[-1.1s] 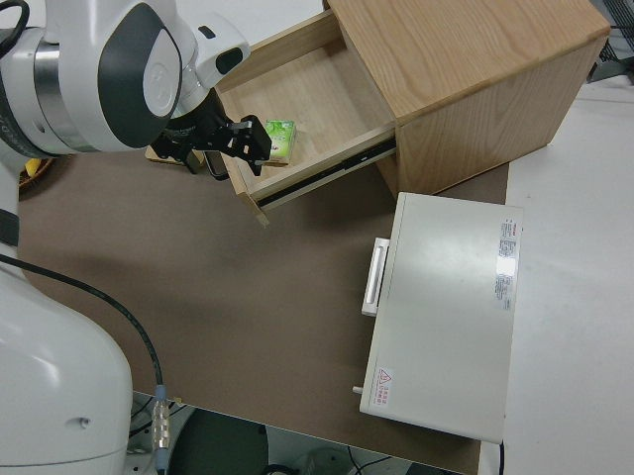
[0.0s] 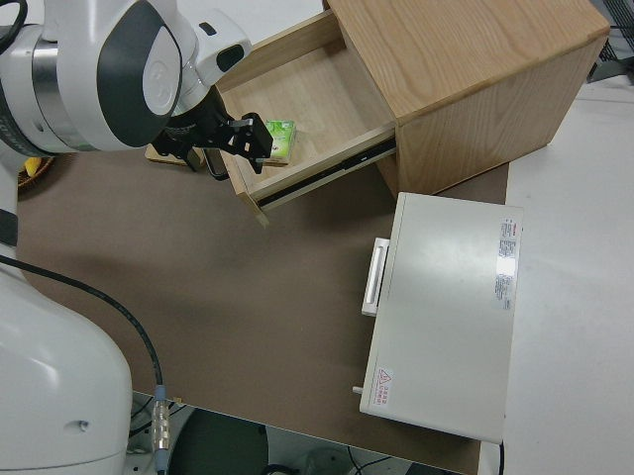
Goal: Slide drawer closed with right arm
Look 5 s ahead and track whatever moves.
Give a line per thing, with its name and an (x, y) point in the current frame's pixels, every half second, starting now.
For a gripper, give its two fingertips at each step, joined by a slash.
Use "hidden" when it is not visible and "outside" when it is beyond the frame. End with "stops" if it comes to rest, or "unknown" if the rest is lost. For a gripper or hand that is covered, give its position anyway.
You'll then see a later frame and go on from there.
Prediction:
wooden drawer with black handle: (292, 117) (292, 117) (292, 117) (292, 117) (292, 117) (292, 117) (292, 117) (292, 117) (292, 117) (296, 115) (318, 105)
green tissue pack: (277, 142) (277, 142) (277, 142) (277, 142) (277, 142) (277, 142) (277, 142) (277, 142) (277, 142) (281, 140) (304, 129)
robot's right gripper: (259, 169)/(201, 167) (258, 170)/(206, 167) (224, 174)/(216, 172) (196, 179)/(195, 179) (177, 188)/(176, 188) (172, 189)/(172, 189) (191, 189)/(191, 189) (196, 188)/(195, 187) (204, 187)/(204, 187) (221, 183)/(221, 182) (246, 180)/(246, 180)

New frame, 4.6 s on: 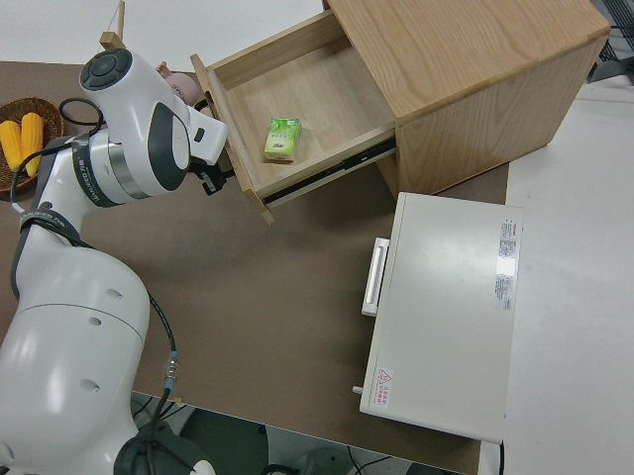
wooden drawer with black handle: (297, 115) (323, 102) (351, 89) (380, 76) (398, 67) (411, 61) (420, 56) stops
green tissue pack: (282, 140) (310, 126) (339, 113) (369, 99) hidden hidden hidden hidden hidden hidden hidden
robot's right gripper: (222, 182)/(222, 182) (253, 179)/(253, 178) (287, 173)/(287, 173) (321, 166)/(320, 166) (353, 157)/(353, 157) (373, 148)/(373, 147) (375, 147)/(375, 146) (348, 137)/(348, 137) (306, 157)/(303, 155) (318, 180)/(266, 174) (315, 188)/(258, 185)

